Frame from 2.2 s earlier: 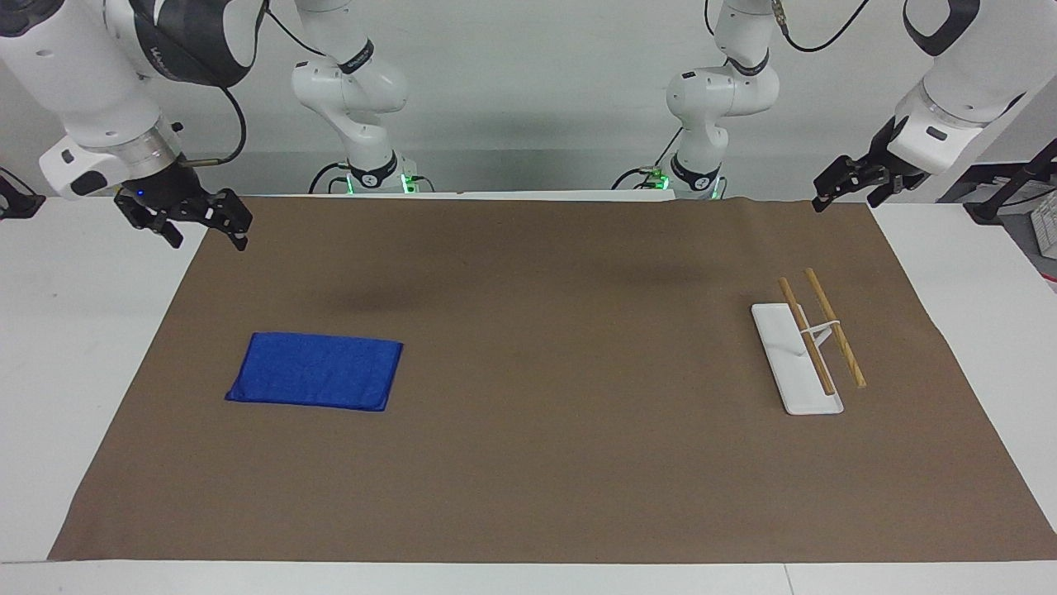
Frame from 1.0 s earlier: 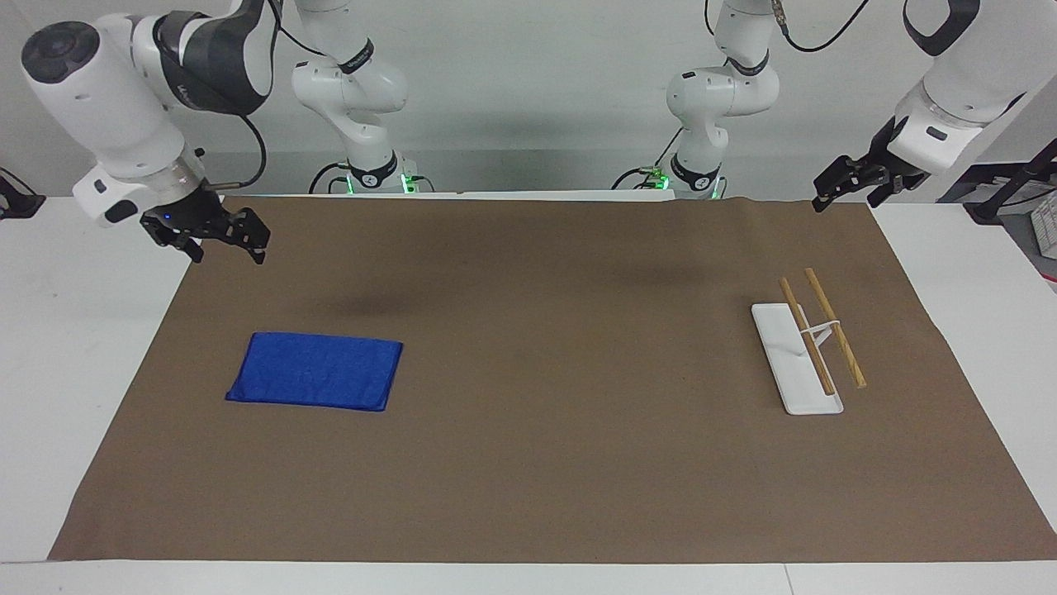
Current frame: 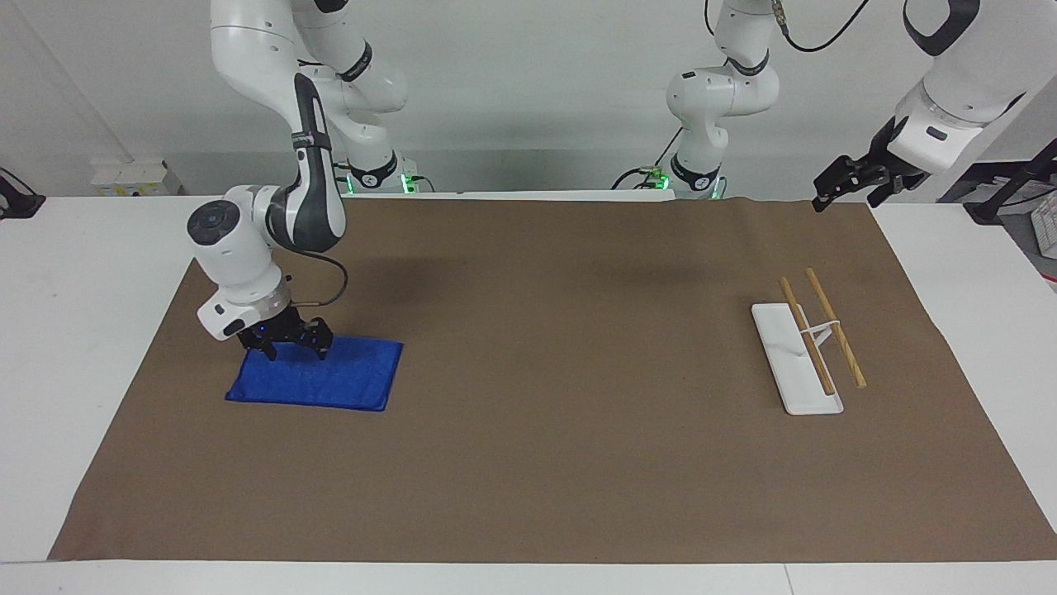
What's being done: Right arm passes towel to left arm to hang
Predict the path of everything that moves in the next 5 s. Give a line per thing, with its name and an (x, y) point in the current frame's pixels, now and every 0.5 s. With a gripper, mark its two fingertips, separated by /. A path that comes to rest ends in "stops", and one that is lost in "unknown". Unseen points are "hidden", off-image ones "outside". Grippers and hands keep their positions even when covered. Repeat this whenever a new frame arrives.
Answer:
blue towel: (317, 370) (317, 370) (317, 370) (321, 368) (344, 360) (424, 327) (537, 284) (615, 262) (657, 248) stops
robot's left gripper: (820, 208)/(871, 202) (820, 208)/(871, 202) (820, 208)/(871, 202) (820, 208)/(871, 202) (820, 208)/(871, 202) (819, 213)/(865, 202) (779, 265)/(782, 234) (734, 282)/(721, 247) (714, 288)/(699, 254) (722, 293)/(705, 259) (703, 291)/(691, 260)
robot's right gripper: (275, 359)/(321, 358) (287, 368)/(323, 367) (290, 369)/(325, 368) (305, 370)/(310, 370) (327, 350)/(330, 351) (413, 311)/(415, 312) (518, 273)/(520, 275) (606, 239)/(607, 241) (641, 226)/(642, 228) stops

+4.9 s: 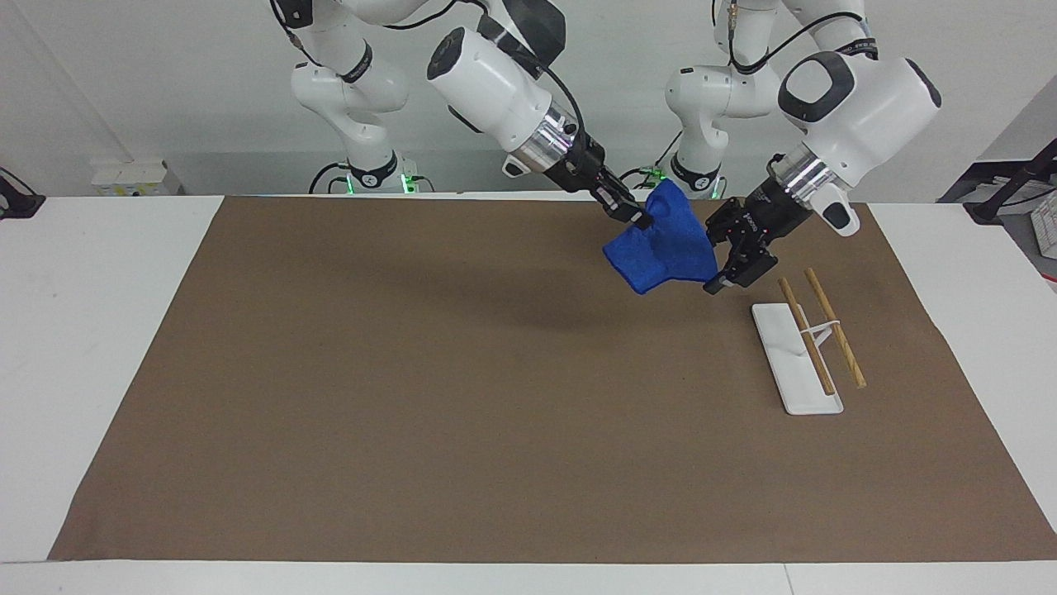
blue towel: (662, 241) (661, 241) (658, 240) (657, 241) (668, 258) (700, 303) (721, 310) (768, 325) (769, 329) (787, 331) (811, 335)
robot's left gripper: (709, 292)/(695, 260) (695, 290)/(687, 262) (685, 281)/(682, 269) (685, 273)/(685, 273) (689, 274)/(688, 273) (706, 289)/(706, 288) (756, 302)/(756, 301) (787, 308)/(787, 307) (798, 320)/(797, 319) (823, 319)/(822, 318) (869, 323)/(869, 323)
robot's right gripper: (646, 222)/(647, 224) (646, 223)/(647, 225) (646, 223)/(647, 225) (646, 223)/(647, 225) (642, 220)/(648, 230) (614, 221)/(641, 240) (500, 271)/(548, 277) (334, 291)/(388, 294) (220, 253)/(278, 255) stops

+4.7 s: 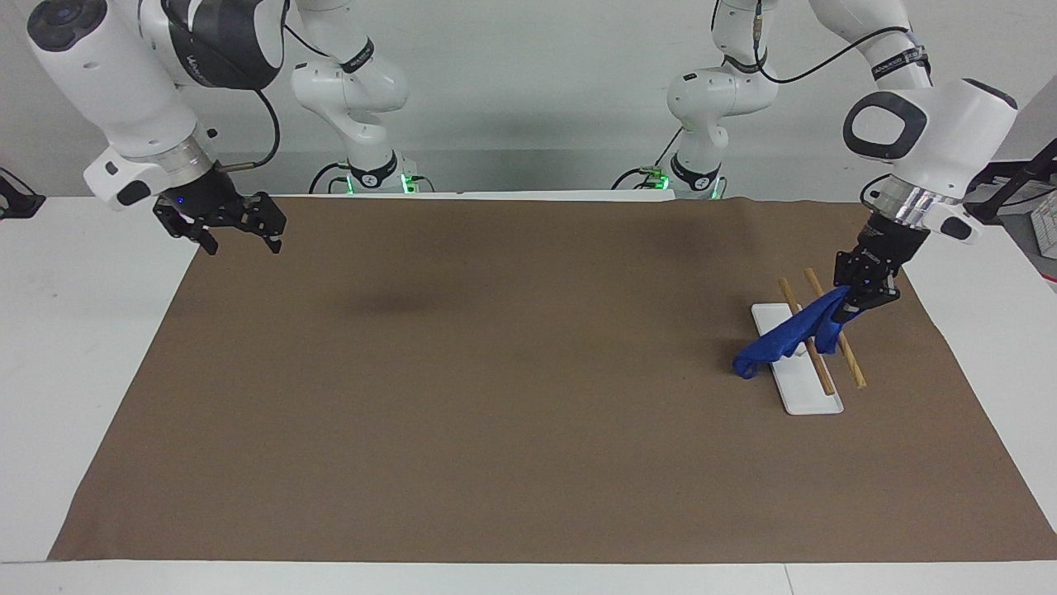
blue towel: (798, 331) (819, 338) (836, 338) (853, 335) (867, 337) (865, 342) (852, 345) (844, 345) (823, 353) stops
robot's left gripper: (840, 321)/(839, 320) (876, 325)/(876, 324) (891, 327)/(890, 326) (926, 320)/(926, 320) (952, 331)/(952, 331) (937, 337)/(937, 337) (921, 337)/(921, 337) (913, 330)/(913, 329) (918, 329)/(921, 317) (946, 295)/(962, 273) (892, 235)/(930, 215)

